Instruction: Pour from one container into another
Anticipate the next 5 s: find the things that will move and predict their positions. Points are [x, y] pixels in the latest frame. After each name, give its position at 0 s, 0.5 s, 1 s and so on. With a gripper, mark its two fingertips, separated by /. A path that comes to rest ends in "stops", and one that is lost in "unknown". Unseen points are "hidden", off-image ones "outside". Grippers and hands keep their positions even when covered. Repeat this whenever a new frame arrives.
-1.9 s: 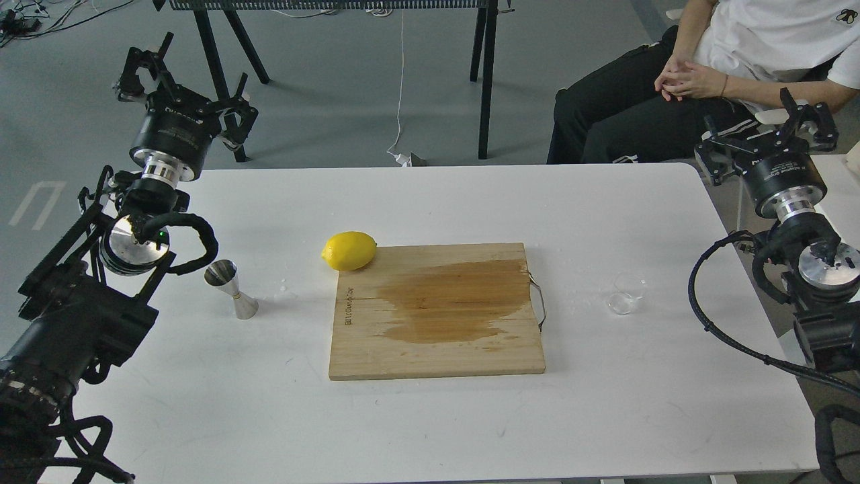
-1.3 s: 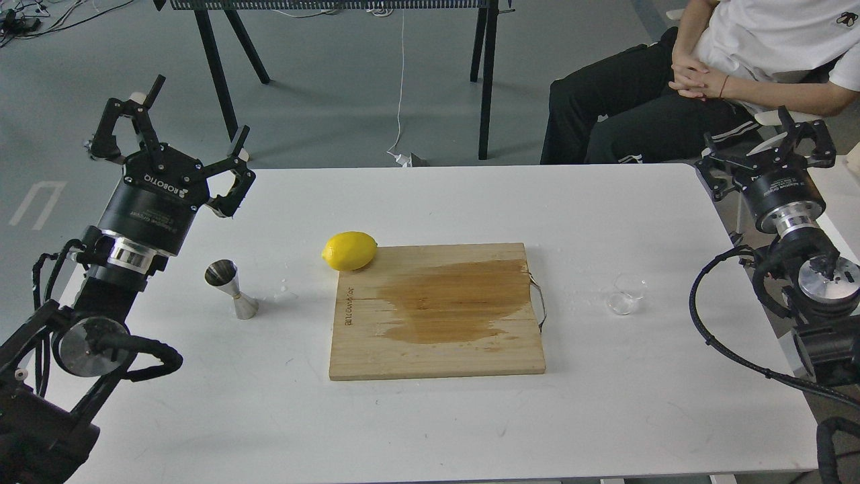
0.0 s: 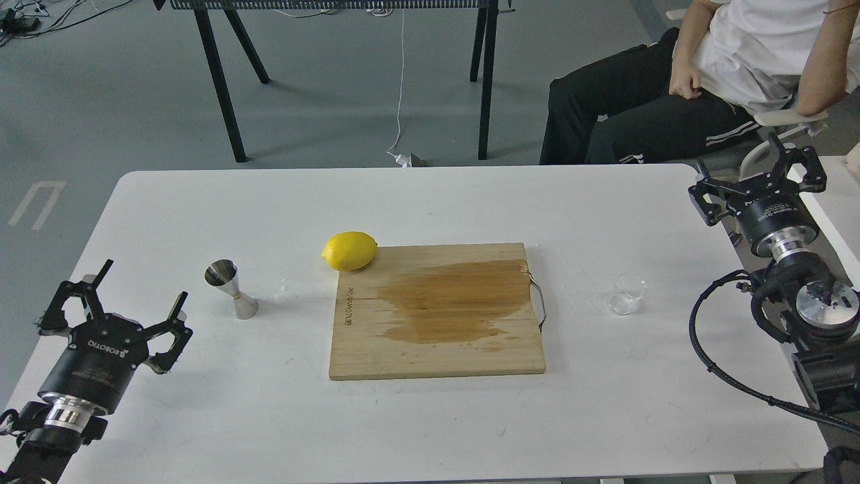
steel jigger: [232, 289] [232, 289] [232, 289] [232, 289] [232, 289] [230, 287] [228, 286] [230, 285] [236, 243] [371, 197] [442, 261]
robot's left gripper: [109, 264]/[177, 294] [109, 218]/[136, 264] [223, 294]/[189, 294] [240, 316]/[199, 305] [245, 303]/[210, 296] [247, 295]/[220, 289] [251, 293]/[230, 289] [247, 289]/[240, 288] [253, 250]/[249, 249] [365, 187]/[362, 186] [466, 271]/[463, 269]
robot's right gripper: [772, 135]/[705, 158] [772, 137]/[706, 160] [769, 139]/[703, 162] [769, 139]/[703, 163] [768, 143]/[703, 166] [768, 146]/[703, 170] [767, 146]/[702, 169] [769, 145]/[704, 169] [774, 143]/[708, 167] [798, 144]/[730, 169] [817, 146]/[747, 170]

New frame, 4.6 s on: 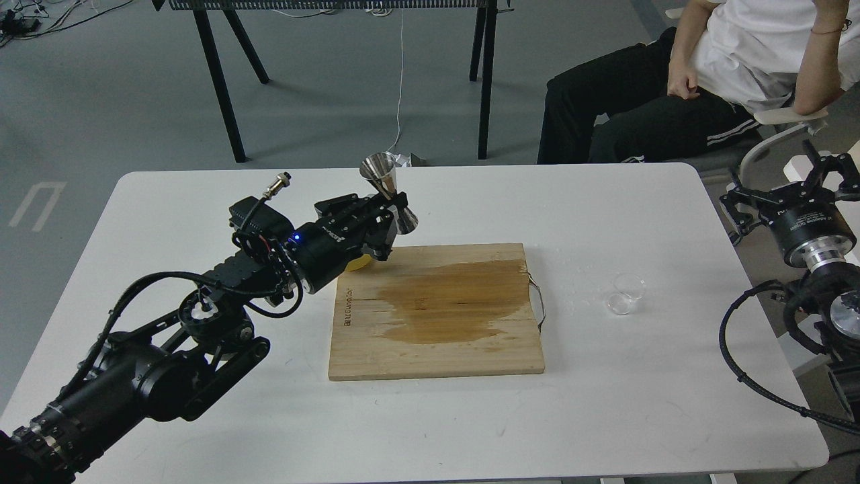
steel jigger: [388, 192] [449, 269] [437, 269] [426, 242] [439, 261] [445, 271] [448, 277] [452, 282] stops
robot's left gripper: [386, 193]/[384, 192] [462, 274]/[459, 273] [449, 274]/[445, 273] [438, 248]/[432, 245] [452, 269]/[443, 263] [461, 283]/[445, 273] [463, 283]/[444, 272] [477, 288]/[449, 270] [482, 293]/[450, 272] [472, 267]/[438, 245] [419, 189]/[376, 165]
robot's right gripper: [803, 144]/[733, 168] [818, 146]/[747, 170] [818, 146]/[747, 170] [818, 149]/[747, 173] [818, 151]/[747, 175] [820, 153]/[749, 176] [820, 154]/[750, 177] [822, 153]/[751, 177] [824, 153]/[753, 176] [826, 152]/[754, 176] [851, 151]/[777, 175]

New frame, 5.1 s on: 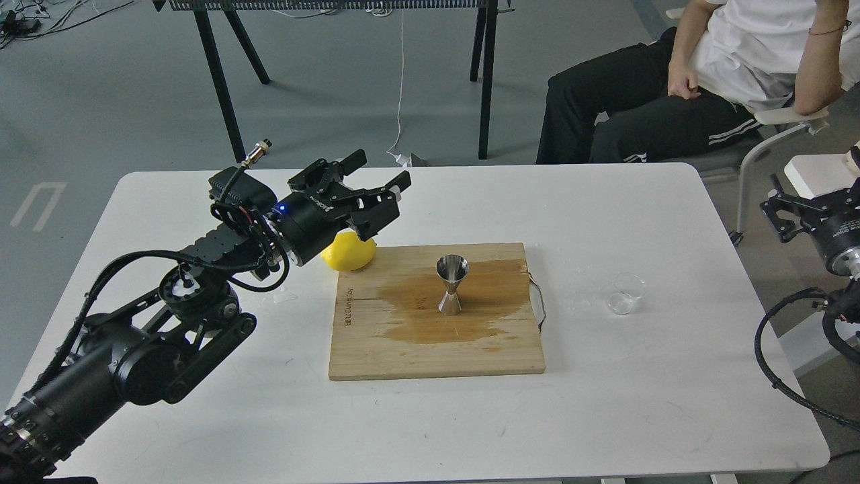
small clear glass cup: [626, 296] [626, 296] [626, 296] [626, 296] [626, 296] [627, 295] [628, 294] [630, 293] [620, 265] [599, 205] [563, 198]
robot's left gripper: [405, 178]/[360, 156] [256, 55]/[270, 98] [139, 71]/[211, 105] [134, 96]/[205, 126] [124, 98]/[195, 127] [117, 96]/[189, 126] [116, 99]/[188, 129] [111, 97]/[183, 127] stops
robot's right gripper: [857, 148]/[782, 172] [842, 183]/[769, 205] [757, 274]/[694, 287] [688, 306]/[633, 315] [674, 304]/[623, 311] [648, 295]/[606, 301] [646, 293]/[609, 298] [640, 292]/[618, 294] [642, 253]/[621, 258] [608, 195]/[589, 207] [567, 188]/[550, 206]

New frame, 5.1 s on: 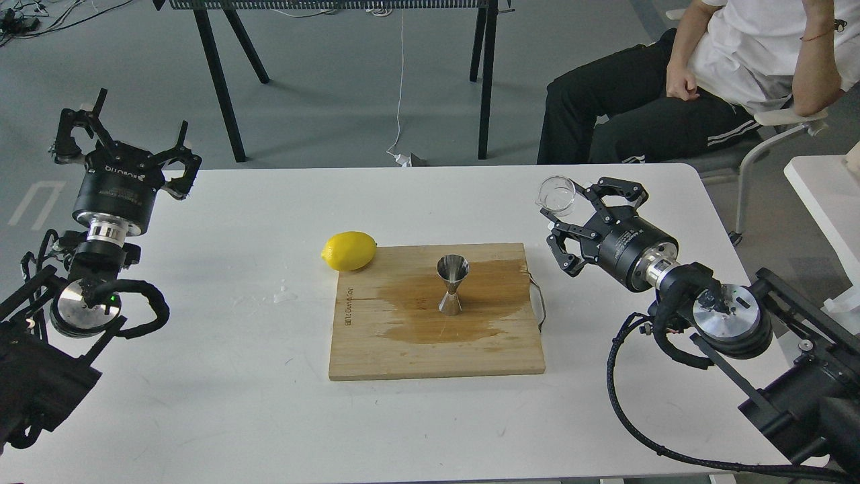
small clear glass cup: [559, 198] [500, 216] [478, 228] [470, 237] [467, 241] [467, 242] [467, 242] [464, 240] [458, 239] [457, 236] [458, 230]
robot's right gripper: [566, 186]/[550, 204] [509, 198]/[499, 219] [479, 210]/[472, 231] [474, 217]/[471, 237] [473, 220]/[474, 240] [472, 218]/[473, 237] [471, 218]/[474, 236] [470, 217]/[475, 234] [463, 217]/[468, 232] [456, 220]/[464, 233] [455, 213]/[464, 225]

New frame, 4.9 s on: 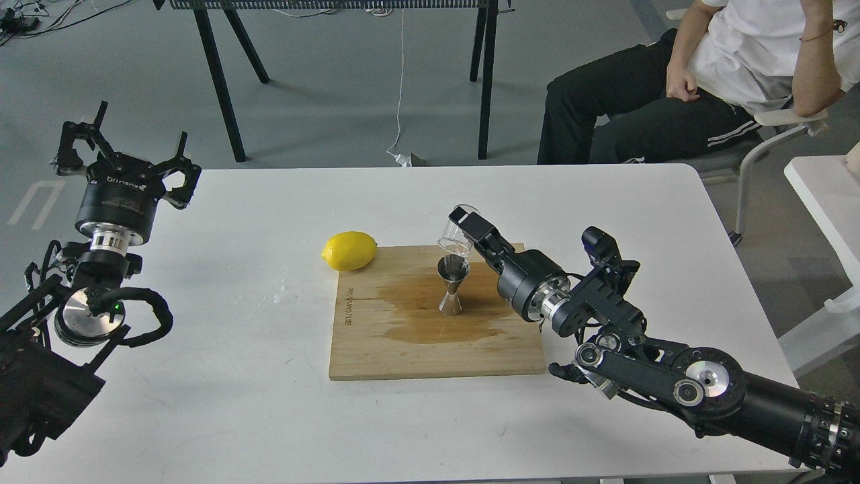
small clear glass cup: [458, 231] [456, 225] [481, 215] [543, 208] [611, 225] [615, 256] [619, 287] [625, 300] [628, 301] [635, 300] [637, 302]
robot's right gripper: [457, 214]/[465, 226] [450, 210]/[460, 219] [475, 201]/[480, 216] [544, 181]/[535, 201] [635, 227]/[616, 236] [624, 279]/[607, 283] [624, 288]/[605, 292] [634, 301]/[609, 306] [649, 303]/[605, 312] [648, 297]/[621, 302] [660, 300]/[615, 308]

